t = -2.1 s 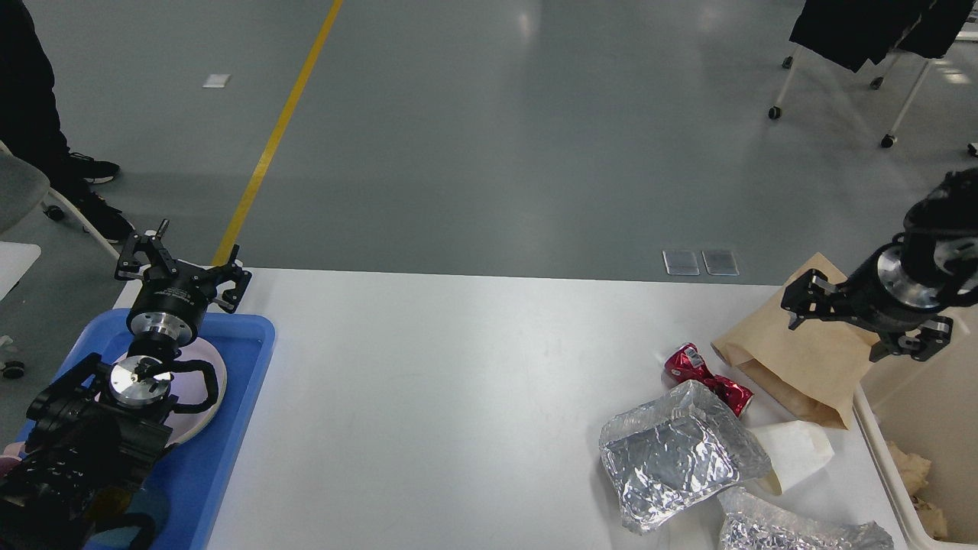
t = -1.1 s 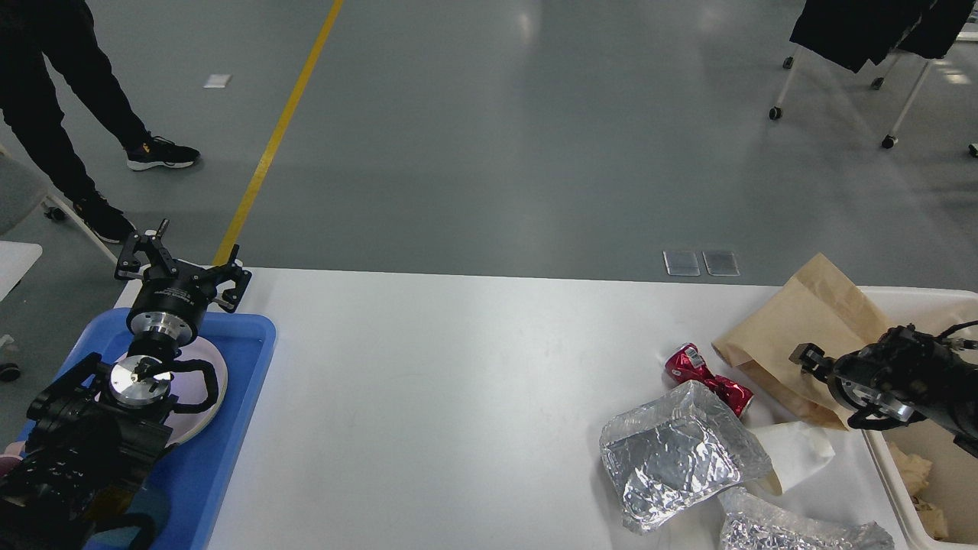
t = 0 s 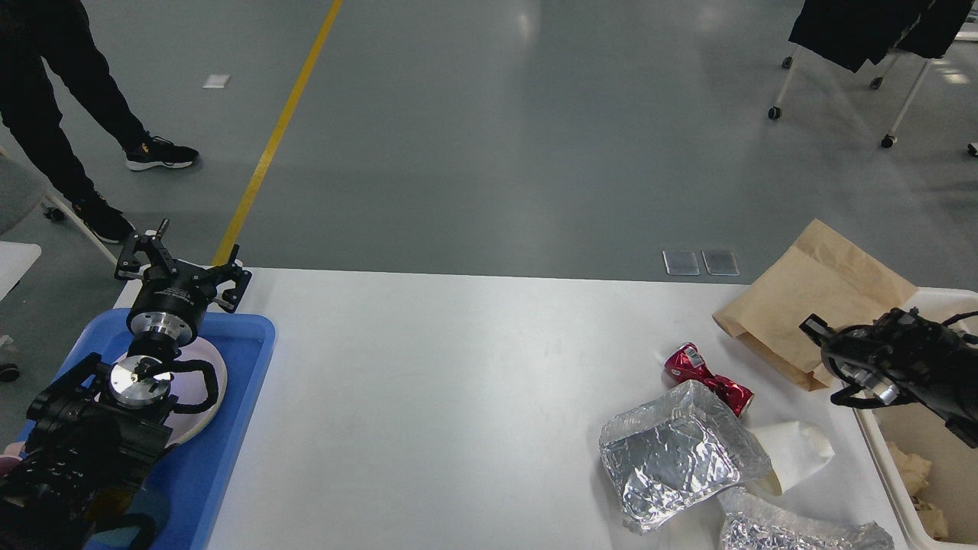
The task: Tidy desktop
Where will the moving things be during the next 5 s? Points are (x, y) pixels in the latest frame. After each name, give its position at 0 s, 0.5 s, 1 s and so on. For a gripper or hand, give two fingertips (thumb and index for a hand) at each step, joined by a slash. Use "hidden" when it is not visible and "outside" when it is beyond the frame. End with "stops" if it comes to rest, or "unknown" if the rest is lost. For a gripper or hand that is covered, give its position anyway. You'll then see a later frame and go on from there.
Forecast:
brown paper bag: (814, 302) (842, 208) (819, 120) (902, 319) (945, 466) (944, 489) stops
robot's right gripper: (831, 343)/(831, 343) (835, 189)/(835, 189) (869, 40)/(869, 40) outside (960, 404)/outside (847, 315)/(912, 346) (706, 270)/(776, 273) (664, 267)/(749, 273) (613, 368)/(675, 395) (606, 410)/(660, 438) (626, 431)/(629, 433)

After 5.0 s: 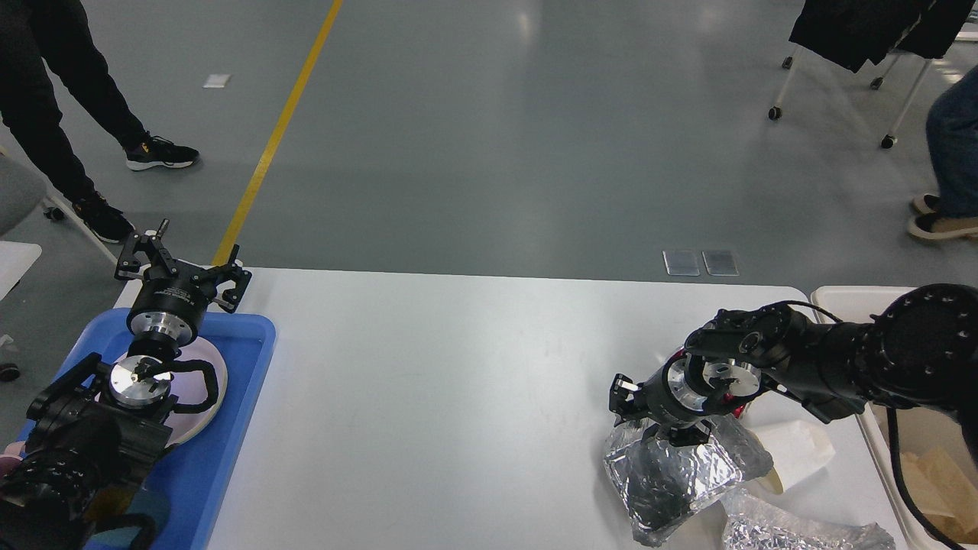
crumpled silver foil bag: (682, 466) (674, 467) (697, 388) (770, 247) (893, 280) (896, 338) (899, 395) (900, 416) stops
robot's right gripper: (625, 430)/(630, 433) (615, 445)/(615, 445) (630, 354)/(630, 354) (687, 171)/(687, 171) (942, 259)/(943, 260) outside (860, 260)/(921, 301) (668, 232)/(745, 253) (684, 278)/(740, 323) (724, 355)/(735, 417) (736, 357)/(720, 410)

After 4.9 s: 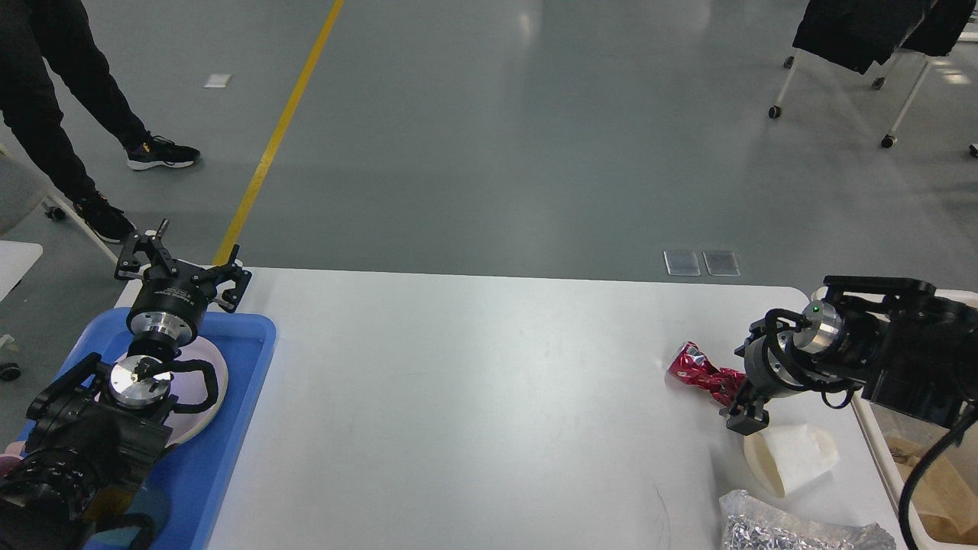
crushed red can: (714, 377) (714, 377) (712, 377) (710, 362) (716, 267) (786, 190) (963, 277) (938, 368) (914, 455) stops
robot's right gripper: (737, 358)/(724, 414) (731, 352)/(712, 402) (712, 373)/(707, 388) (704, 370)/(703, 374) (710, 257)/(710, 262) (765, 128)/(765, 136) outside (970, 383)/outside (783, 254)/(844, 294) (686, 284)/(770, 298) (788, 405)/(854, 446)

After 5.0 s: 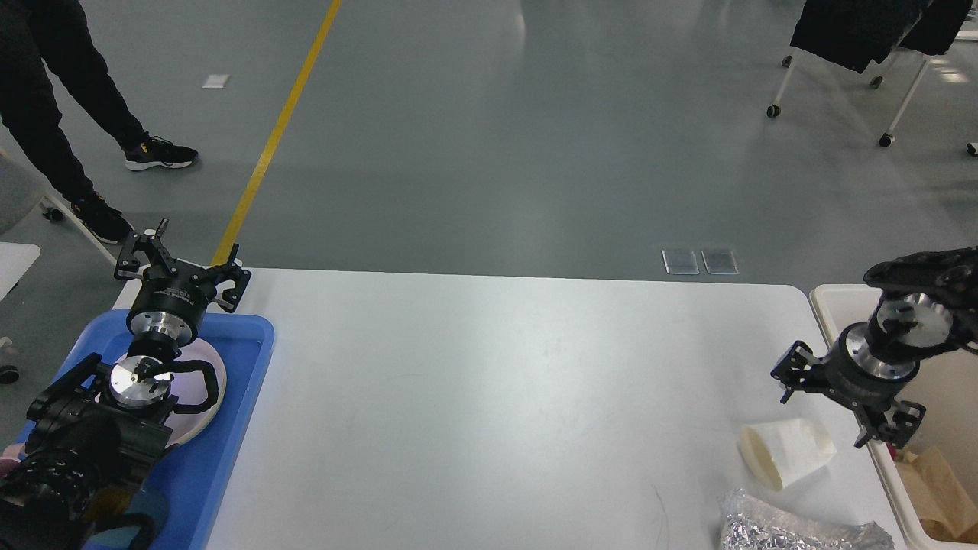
white paper cup: (787, 454) (770, 449) (787, 455) (759, 427) (773, 303) (835, 276) (915, 438) (908, 482) stops
human hand on the right: outside outside outside outside outside outside (865, 60)/(874, 76) (909, 58)/(917, 72) outside outside outside
robot's right gripper: (790, 407)/(856, 448) (769, 432)/(819, 484) (798, 462)/(798, 462) (778, 431)/(778, 431) (782, 304)/(782, 304) (912, 277)/(912, 277) outside (878, 289)/(925, 343) (718, 281)/(799, 294) (736, 449)/(818, 464) (694, 535)/outside

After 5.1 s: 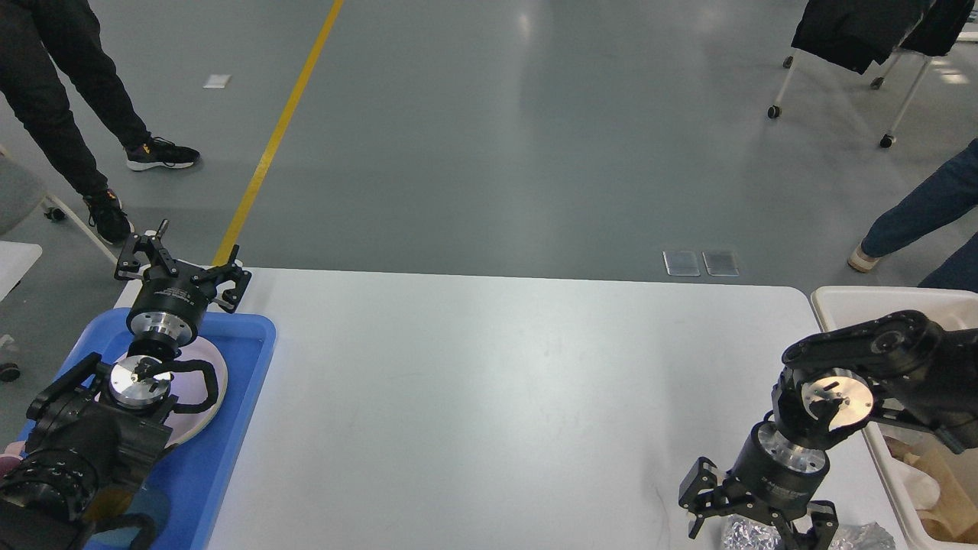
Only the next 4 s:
crinkled silver foil sheet: (801, 541) (805, 543) (819, 512) (838, 408) (898, 294) (962, 332) (945, 390) (906, 422) (894, 412)
human hand on the left: outside outside (91, 13)/(83, 22) (131, 39)/(122, 50) (122, 46)/(113, 55) (79, 77)/(69, 89) (82, 86)/(71, 100) (98, 85)/(87, 98) (108, 82)/(98, 95)
robot's right gripper: (691, 536)/outside outside outside (739, 369)/(739, 369) (801, 183)/(801, 183) outside outside (934, 230)/(946, 293) (855, 136)/(822, 194)

